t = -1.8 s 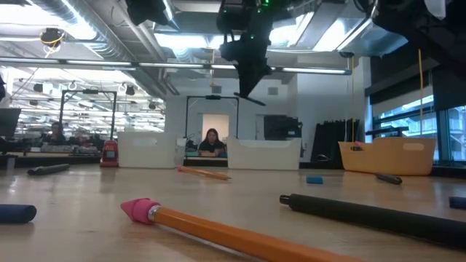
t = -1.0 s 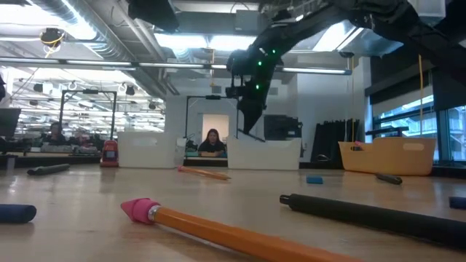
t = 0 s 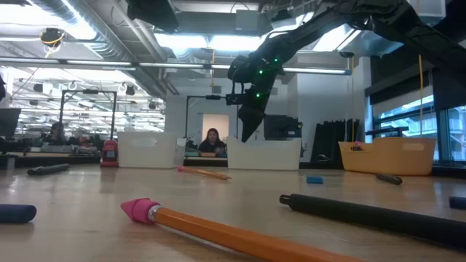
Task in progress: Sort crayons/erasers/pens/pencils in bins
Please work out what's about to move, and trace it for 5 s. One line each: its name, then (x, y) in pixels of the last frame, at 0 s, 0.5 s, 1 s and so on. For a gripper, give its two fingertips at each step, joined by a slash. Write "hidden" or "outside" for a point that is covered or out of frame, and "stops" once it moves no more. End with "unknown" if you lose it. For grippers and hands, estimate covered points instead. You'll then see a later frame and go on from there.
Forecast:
robot's left gripper: (173, 32)/(177, 27) (172, 33)/(175, 29) (170, 35)/(173, 31) (171, 28)/(173, 22) outside outside outside outside outside stops
robot's right gripper: (244, 140)/(245, 139) (247, 104)/(250, 104) (257, 59)/(261, 63) (282, 10)/(286, 16) (348, 27)/(355, 31) (367, 48)/(377, 51) (365, 75)/(376, 77) (392, 110)/(405, 110) (384, 148)/(398, 149) (375, 158)/(389, 159) (378, 170)/(392, 171)

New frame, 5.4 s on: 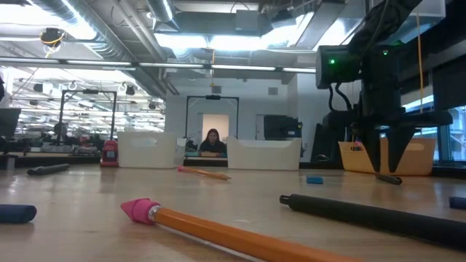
black pen: (389, 178) (388, 179) (388, 179) (386, 175) (376, 149) (367, 103) hidden hidden hidden hidden hidden
robot's right gripper: (378, 172)/(392, 173) (375, 181)/(388, 181) (378, 182)/(383, 182) (375, 179)/(380, 179) (364, 151)/(369, 151) (347, 94)/(352, 95) (381, 64)/(386, 65) outside outside outside outside

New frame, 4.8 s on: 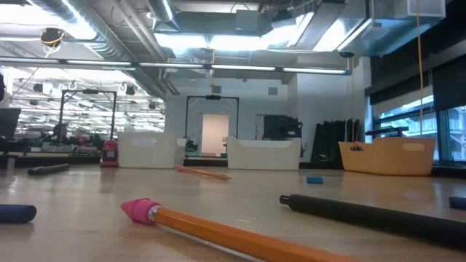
robot's left gripper: outside outside outside outside outside (185, 24)/(190, 12) (174, 51)/(182, 42) (178, 79)/(174, 75) (183, 121)/(174, 120) (186, 152)/(176, 152) (185, 166)/(175, 166)
robot's right gripper: outside outside outside outside outside outside outside outside outside (299, 6)/(310, 10) (299, 7)/(310, 12)

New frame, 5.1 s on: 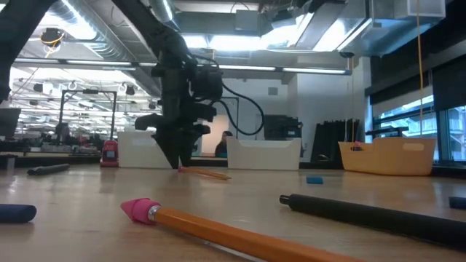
orange pencil with pink eraser cap: (204, 173) (204, 173) (220, 172) (222, 171) (218, 164) (230, 138) (259, 83) (274, 60) stops
robot's left gripper: (186, 168)/(176, 168) (183, 174)/(176, 174) (179, 175)/(179, 175) (179, 175)/(179, 175) (172, 163)/(172, 163) (186, 139)/(186, 139) (224, 91)/(224, 91) (230, 73)/(230, 73) stops
robot's right gripper: (299, 7)/(310, 12) (299, 7)/(310, 12) (302, 7)/(311, 13) outside outside outside outside (295, 31)/(296, 33) (297, 56)/(297, 56) (292, 64)/(293, 64) (291, 63)/(291, 63)

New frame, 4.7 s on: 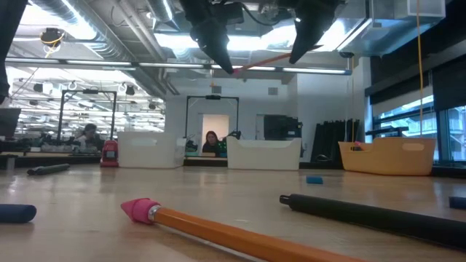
orange pencil with pink eraser cap: (277, 59) (277, 59) (277, 59) (293, 56) (323, 59) (360, 89) (374, 124) (376, 127) (377, 130) hidden hidden
robot's left gripper: (231, 72)/(231, 72) (231, 72)/(231, 72) (232, 72)/(231, 71) (226, 72)/(225, 72) (224, 57)/(222, 56) (239, 44)/(237, 42) (246, 36)/(244, 34) stops
robot's right gripper: (291, 63)/(291, 63) (291, 63)/(291, 63) (291, 63)/(291, 63) (306, 70)/(306, 71) (332, 59)/(333, 59) (368, 93)/(370, 93) (381, 126)/(383, 126) (385, 132)/(388, 132) (383, 131)/(385, 131) (379, 131)/(389, 131) (368, 121)/(380, 122)

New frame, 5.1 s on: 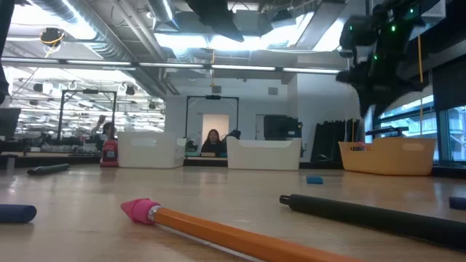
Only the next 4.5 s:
robot's left gripper: (242, 40)/(240, 37) (215, 33)/(215, 28) (160, 47)/(166, 42) (114, 55)/(123, 53) (64, 97)/(78, 101) (60, 140)/(76, 142) (44, 148)/(61, 151) (45, 163)/(62, 165) (53, 165)/(69, 166) (53, 165)/(70, 166)
robot's right gripper: (361, 115)/(372, 116) (328, 65)/(336, 70) (309, 40)/(313, 46) (295, 1)/(296, 11) outside outside outside outside outside outside

